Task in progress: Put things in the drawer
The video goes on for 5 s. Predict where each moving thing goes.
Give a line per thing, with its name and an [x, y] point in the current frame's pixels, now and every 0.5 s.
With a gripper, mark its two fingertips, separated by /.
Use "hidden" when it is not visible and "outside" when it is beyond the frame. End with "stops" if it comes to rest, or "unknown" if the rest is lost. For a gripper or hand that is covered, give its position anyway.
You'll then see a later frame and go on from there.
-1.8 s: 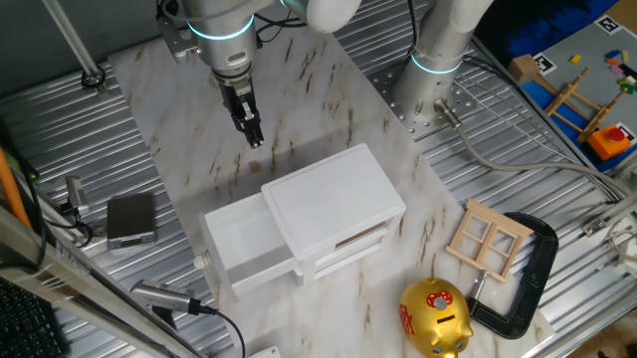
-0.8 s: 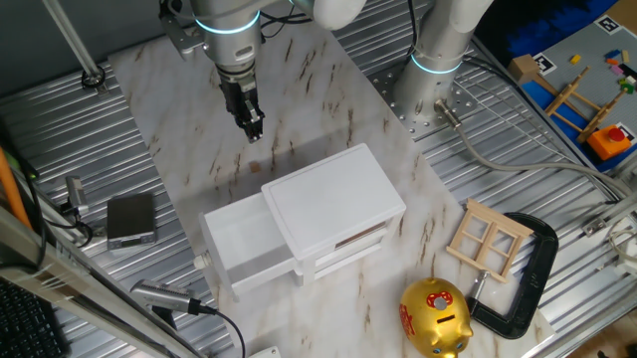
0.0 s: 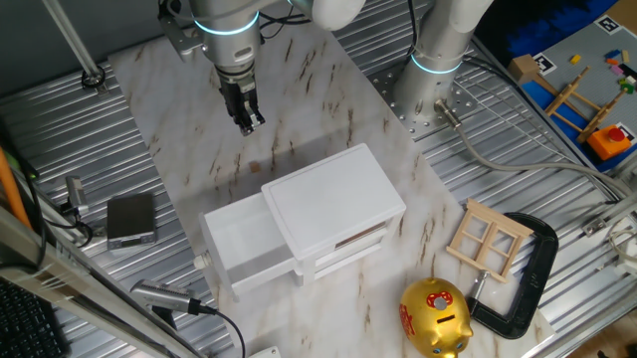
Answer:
gripper: [246, 134]/[246, 134] [246, 134]/[246, 134] [246, 134]/[246, 134] [246, 134]/[246, 134] [246, 134]/[246, 134] [246, 134]/[246, 134] [244, 133]/[244, 133] [226, 134]/[226, 134] [216, 138]/[216, 138] stops

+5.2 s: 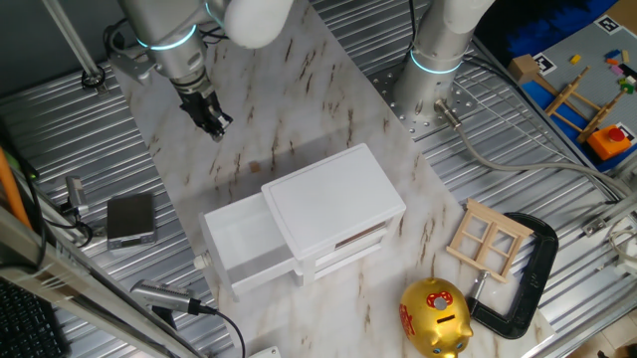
gripper: [218, 140]/[218, 140] [217, 141]/[217, 141] [223, 145]/[223, 145] [226, 152]/[226, 151] [235, 158]/[225, 153] [243, 163]/[230, 157] [247, 165]/[234, 160] stops

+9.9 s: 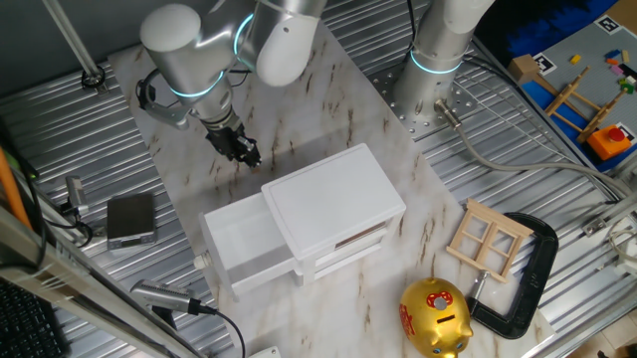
gripper: [252, 168]/[236, 162] [257, 168]/[239, 157] [261, 168]/[246, 155] [260, 172]/[246, 158] [260, 174]/[246, 160] [259, 173]/[249, 163] stops

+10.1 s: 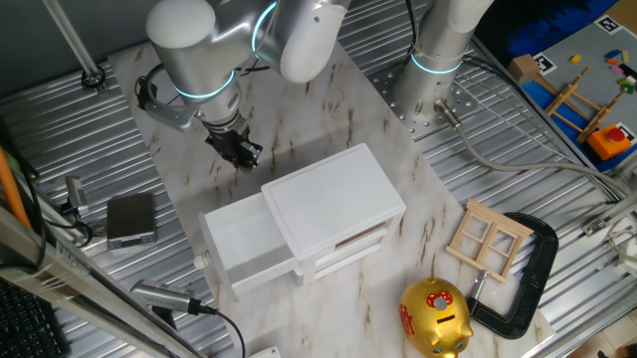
small brown wooden block: [245, 167] [246, 166] [247, 165] [247, 158] [249, 143] [250, 134] [250, 134] [251, 133] [253, 131] [255, 128] [244, 137]
gripper: [247, 171]/[240, 168] [247, 171]/[240, 168] [247, 171]/[239, 168] [255, 155]/[247, 152] [253, 134]/[245, 131] [254, 133]/[246, 130] [253, 134]/[245, 131] [254, 134]/[245, 131] [254, 133]/[245, 131] [258, 128]/[248, 126] [245, 142]/[236, 139]

